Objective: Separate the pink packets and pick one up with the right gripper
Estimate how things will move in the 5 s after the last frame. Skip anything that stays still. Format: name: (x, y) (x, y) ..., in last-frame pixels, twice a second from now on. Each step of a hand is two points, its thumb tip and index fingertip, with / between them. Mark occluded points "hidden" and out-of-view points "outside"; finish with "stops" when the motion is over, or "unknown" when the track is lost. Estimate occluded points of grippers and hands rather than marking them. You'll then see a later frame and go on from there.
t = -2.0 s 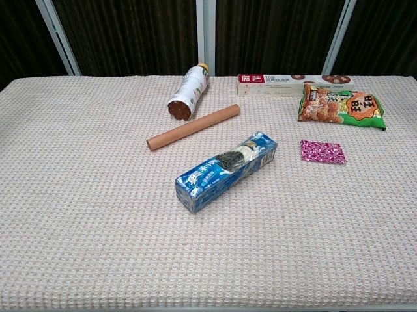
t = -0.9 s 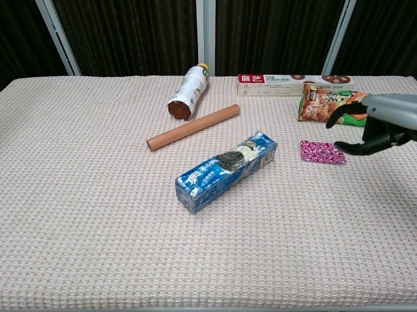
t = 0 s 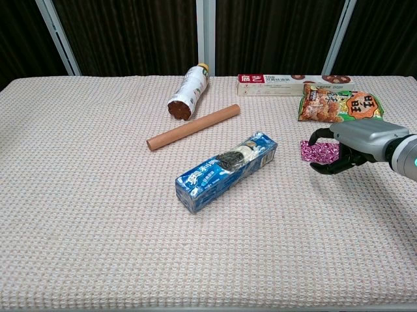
pink patterned packet: (323, 152) (323, 152) (326, 154) (338, 156) (352, 159) (367, 163) (382, 167) (387, 168) stops
pink patterned packet: (323, 152) (323, 152) (324, 153) (328, 154) (331, 154) (333, 155) (334, 155) (334, 155) (333, 157) (333, 162) (330, 170)
right robot hand: (311, 164)/(310, 144) (309, 164)/(309, 148) (312, 167)/(312, 152) (323, 169)/(324, 153) (337, 173)/(337, 157) (353, 177)/(352, 160) (366, 177)/(365, 161) (361, 172)/(361, 159) (336, 164)/(340, 156) (327, 166)/(332, 160) (326, 177)/(329, 169)

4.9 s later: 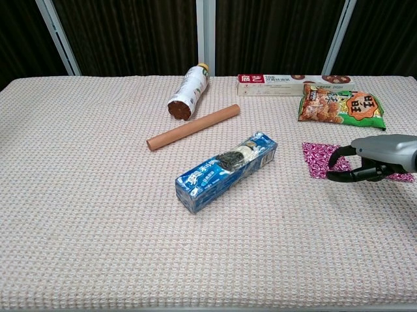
pink patterned packet: (330, 168) (327, 179) stops
pink patterned packet: (324, 153) (324, 153) (324, 153) (324, 153) (324, 153) (324, 153) (324, 153) (326, 149) (352, 142) (390, 158) (390, 163)
right robot hand: (326, 175)/(330, 167) (324, 187)/(326, 177) (332, 167)/(332, 146) (331, 157)/(330, 132) (323, 161)/(322, 136) (323, 164)/(321, 140) (326, 165)/(319, 142) (330, 161)/(321, 137) (354, 155)/(347, 129) (392, 171)/(387, 145) (391, 176)/(387, 151)

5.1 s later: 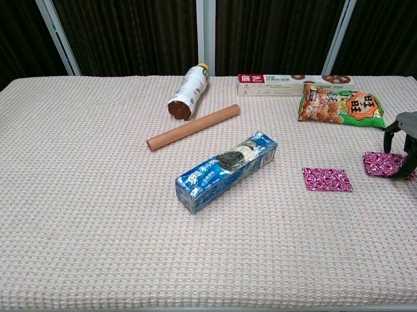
pink patterned packet: (327, 179) (327, 179) (327, 179) (327, 179) (327, 179) (327, 179) (327, 179) (327, 179) (330, 181) (337, 163) (392, 157)
right robot hand: (391, 177)/(387, 152) (389, 179)/(386, 153) (384, 177)/(385, 153) (380, 175)/(381, 150) (347, 175)/(347, 149) (329, 190)/(327, 163) (328, 191)/(325, 165) (329, 193)/(324, 166) (336, 196)/(326, 169) (343, 176)/(335, 151) (396, 170)/(392, 144)

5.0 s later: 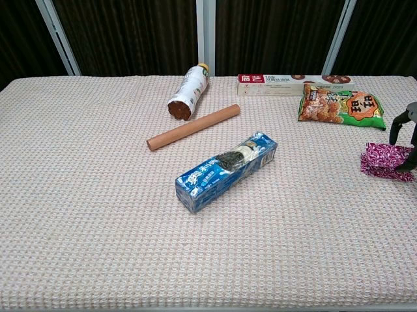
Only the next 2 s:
pink patterned packet: (392, 157) (389, 161) (386, 164) (383, 164) (380, 164)
right robot hand: (396, 170)/(392, 144) (392, 173)/(390, 148) (387, 177)/(386, 152) (383, 177)/(385, 154) (375, 174)/(382, 151)

